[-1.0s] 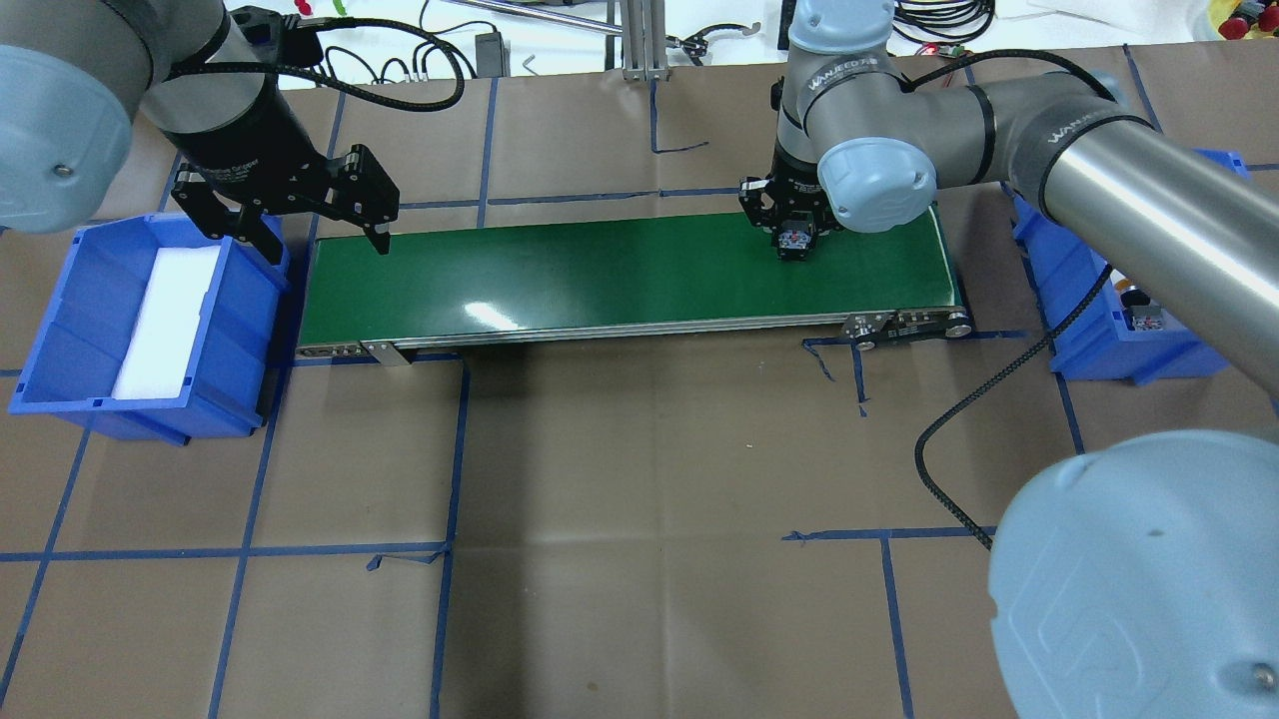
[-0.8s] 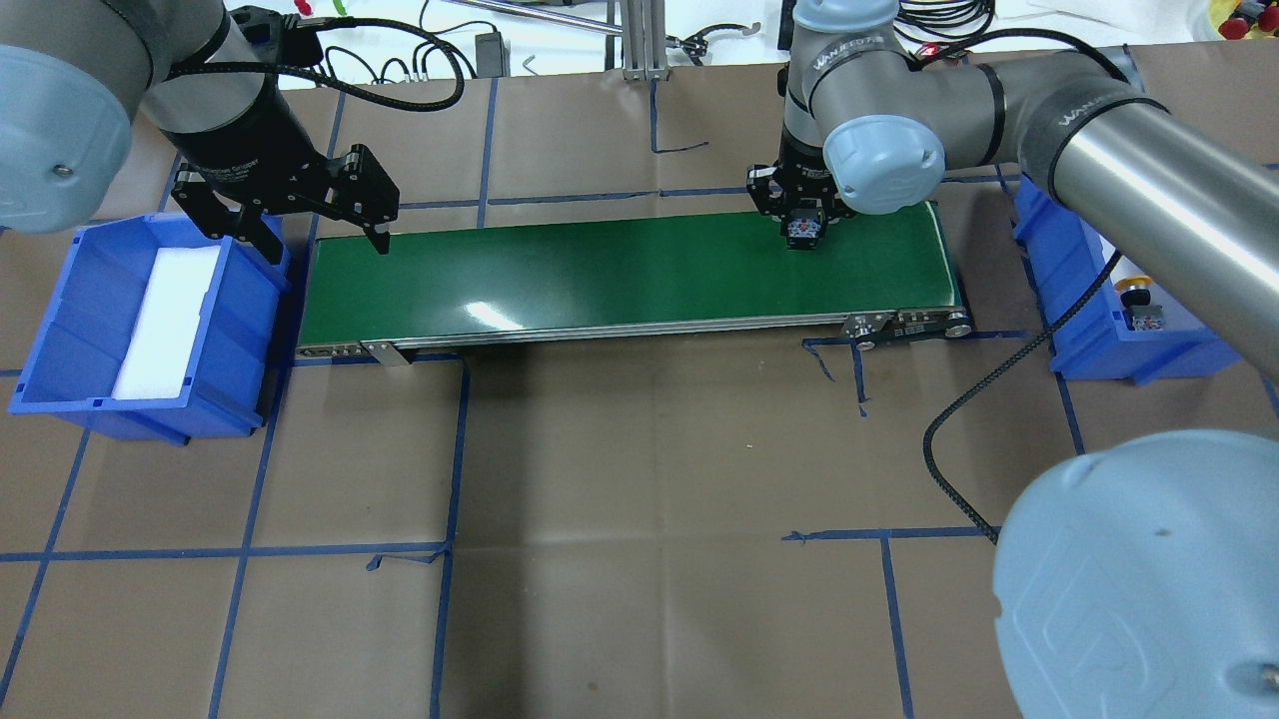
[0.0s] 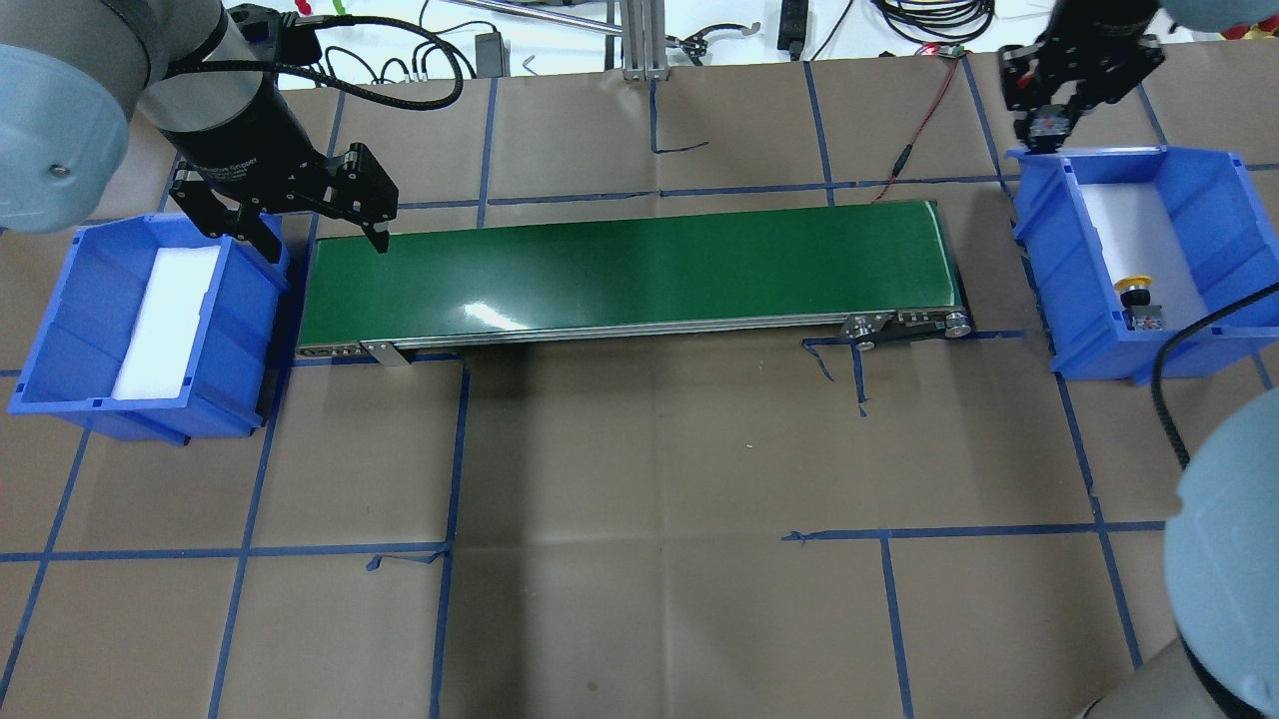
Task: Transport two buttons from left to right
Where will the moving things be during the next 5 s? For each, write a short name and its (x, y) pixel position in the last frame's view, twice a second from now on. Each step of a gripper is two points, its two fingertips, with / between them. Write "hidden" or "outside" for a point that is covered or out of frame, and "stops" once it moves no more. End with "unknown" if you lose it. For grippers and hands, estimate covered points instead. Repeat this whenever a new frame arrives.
red-capped push button: (1045, 126) (1181, 149) (1168, 187) (1131, 225) (1119, 234) stops
robot's right gripper: (1026, 133)/(1065, 131) (1185, 156)/(1222, 150) (1162, 200)/(1194, 194) (1127, 236)/(1156, 231) (1111, 250)/(1140, 246) (1088, 234)/(1143, 227) (1121, 193)/(1192, 182) (1130, 127)/(1218, 113) (936, 110)/(1036, 113) (838, 186)/(944, 187) (867, 252)/(977, 256)

